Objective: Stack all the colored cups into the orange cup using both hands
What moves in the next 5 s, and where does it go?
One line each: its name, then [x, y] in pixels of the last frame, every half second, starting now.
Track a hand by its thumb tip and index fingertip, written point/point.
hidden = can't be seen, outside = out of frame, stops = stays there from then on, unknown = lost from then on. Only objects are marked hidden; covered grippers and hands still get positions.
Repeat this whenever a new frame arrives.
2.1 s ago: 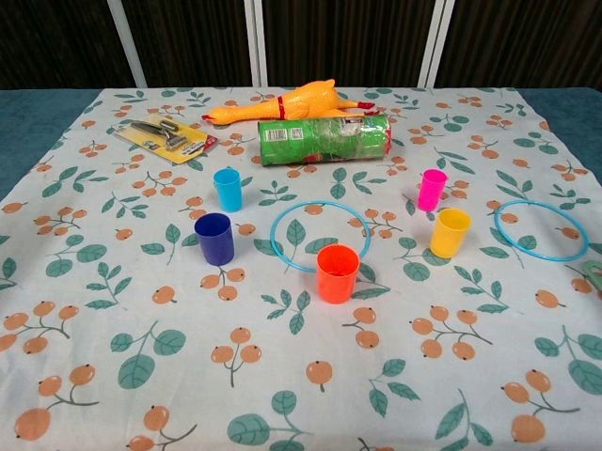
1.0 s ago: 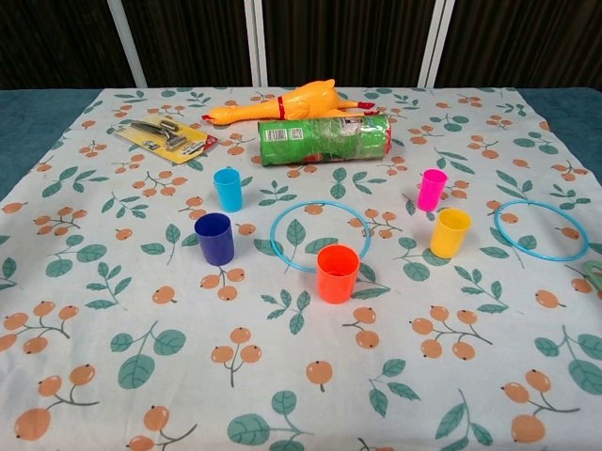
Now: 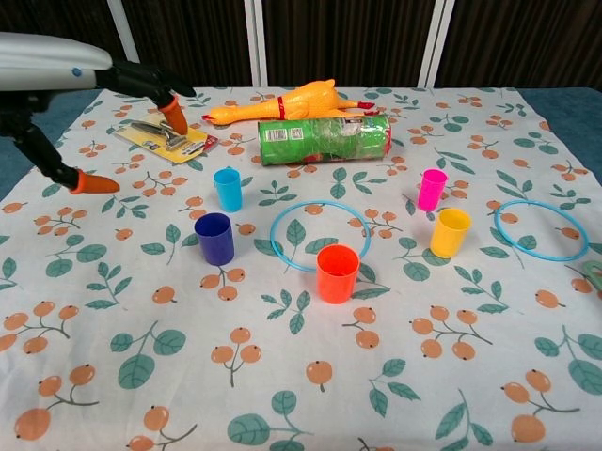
dark blue cup: [214, 239] [214, 239] [214, 239] [214, 239] [214, 239] [214, 239] [231, 217] [272, 197] [318, 215] [336, 247] [337, 271]
left robot hand: [117, 187]/[183, 132] [182, 227]/[237, 182] [186, 238]/[233, 203] [188, 239]/[229, 208] [193, 241]/[227, 214] [198, 240]/[226, 217] [214, 215]/[242, 192] [252, 195]/[283, 168] [299, 213]/[331, 187] [313, 241]/[358, 201] [286, 237]/[355, 160]

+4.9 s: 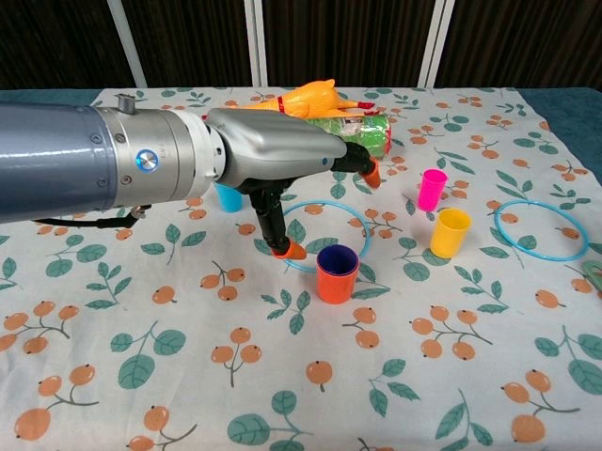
yellow cup: [450, 233] [450, 233] [450, 233] [450, 233] [450, 233] [450, 233] [451, 231] [444, 218] [415, 211] [368, 223] [352, 229]
left robot hand: [304, 255]/[375, 185] [214, 166]/[273, 62] [19, 140]/[41, 14] outside outside outside outside outside outside outside outside
right robot hand: outside outside outside [513, 199]/[481, 137] [476, 245]/[447, 200] [467, 238]/[449, 204] [462, 238]/[451, 207] [456, 226]/[446, 193] [433, 218]/[417, 180] [385, 232]/[369, 191] [365, 237]/[352, 200]

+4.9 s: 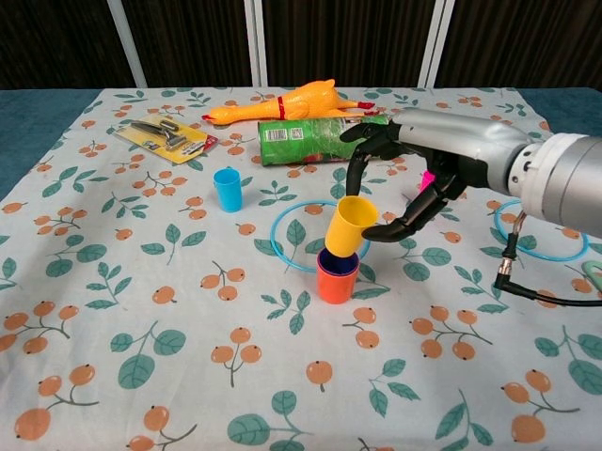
yellow cup: [351, 225] [354, 242] [344, 259] [340, 268] stops
left robot hand: outside outside outside outside [54, 165]/[102, 72] [141, 177]/[185, 117] [181, 182]/[212, 139] [207, 186]/[230, 153] [220, 195]/[242, 163] [224, 192]/[241, 170] [221, 190]/[236, 168]
right robot hand: [365, 234]/[352, 196] [368, 251]/[354, 215] [368, 267]/[340, 208] [411, 243]/[373, 151] [541, 190]/[502, 91] outside outside outside outside outside outside

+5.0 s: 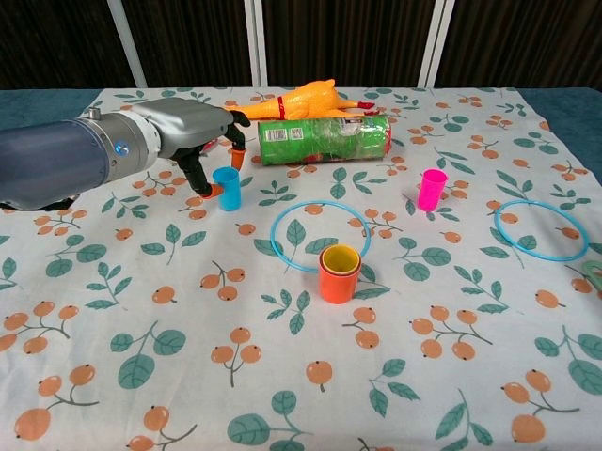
light blue cup: [228, 189] [256, 173] [295, 175] [334, 206] [338, 227] [339, 240] [340, 263] [340, 268] stops
left robot hand: [221, 190]/[236, 168] [248, 173]/[264, 150] [284, 173]/[304, 150] [322, 203]/[346, 180] [326, 225]/[350, 202] [329, 238]/[352, 217] [317, 247]/[370, 192] [245, 182]/[302, 96] [98, 140]/[134, 42] outside outside
right robot hand: outside outside outside outside outside outside outside outside [553, 182]/[522, 90] [487, 202]/[459, 140] [448, 196]/[430, 159]

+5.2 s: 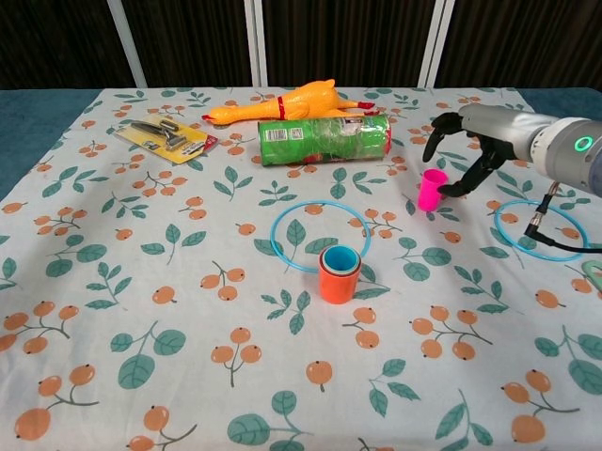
pink cup: [432, 190] [432, 190] [433, 190] [430, 183] [420, 162] [419, 178] [393, 199] [367, 214] [358, 226] [355, 234] [351, 247]
right robot hand: [440, 190]/[426, 160] [436, 189]/[424, 169] [437, 188]/[430, 169] [435, 181]/[428, 163] [431, 161]/[418, 140] [434, 180]/[416, 154] [408, 203]/[390, 175] [382, 220]/[364, 190] [372, 231]/[355, 202] [367, 239]/[351, 211] [366, 250]/[346, 216]

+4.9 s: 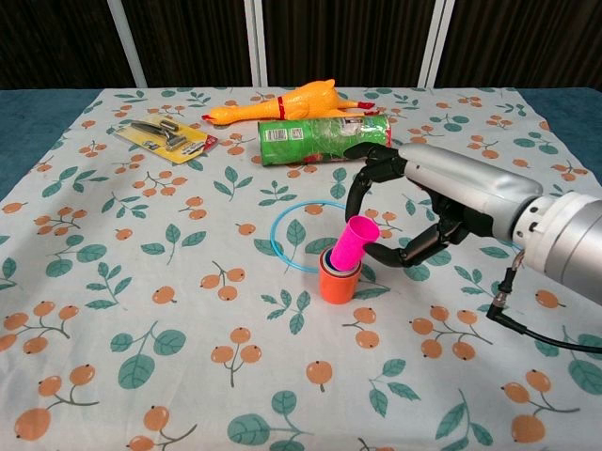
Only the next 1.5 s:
pink cup: [354, 243] [340, 260] [340, 267] [340, 267]
right robot hand: [366, 248]/[350, 221] [365, 258]/[332, 196] [413, 211]/[379, 129] [546, 122]/[515, 34]

